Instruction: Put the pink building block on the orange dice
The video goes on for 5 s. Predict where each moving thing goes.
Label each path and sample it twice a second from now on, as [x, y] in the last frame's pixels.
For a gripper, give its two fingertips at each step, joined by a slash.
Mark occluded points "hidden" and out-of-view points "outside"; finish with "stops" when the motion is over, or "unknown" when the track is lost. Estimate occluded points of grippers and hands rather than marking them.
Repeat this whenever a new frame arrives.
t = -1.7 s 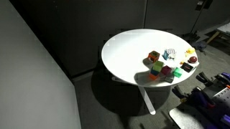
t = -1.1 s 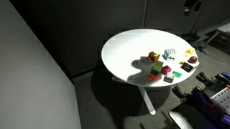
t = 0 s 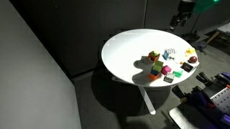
gripper: [182, 27]/[173, 32] [180, 31]/[171, 35] [180, 31]/[171, 35] [179, 37]/[171, 41] [178, 43]/[170, 47] [176, 48]/[167, 53] [176, 54]/[167, 58] [174, 60]/[166, 64] [172, 64]/[164, 68] [170, 65]/[162, 69] [168, 67]/[163, 70]

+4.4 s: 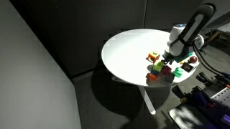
pink building block: [166, 70] [166, 70] [167, 68] [167, 64] [165, 60] [162, 55] [159, 51] [156, 51] stops
gripper: [170, 65]/[162, 69] [169, 66]/[162, 70] [168, 66]/[163, 68] [168, 61]/[164, 63] [167, 54]/[162, 56] [165, 48]/[160, 51] [160, 47]/[156, 50] [157, 47]/[153, 50] [157, 48]/[153, 51] [157, 47]/[151, 51] [157, 45]/[150, 49]

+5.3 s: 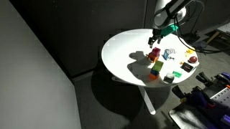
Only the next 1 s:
gripper: [158, 44]/[151, 48] [162, 43]/[154, 47] [166, 43]/[159, 47]

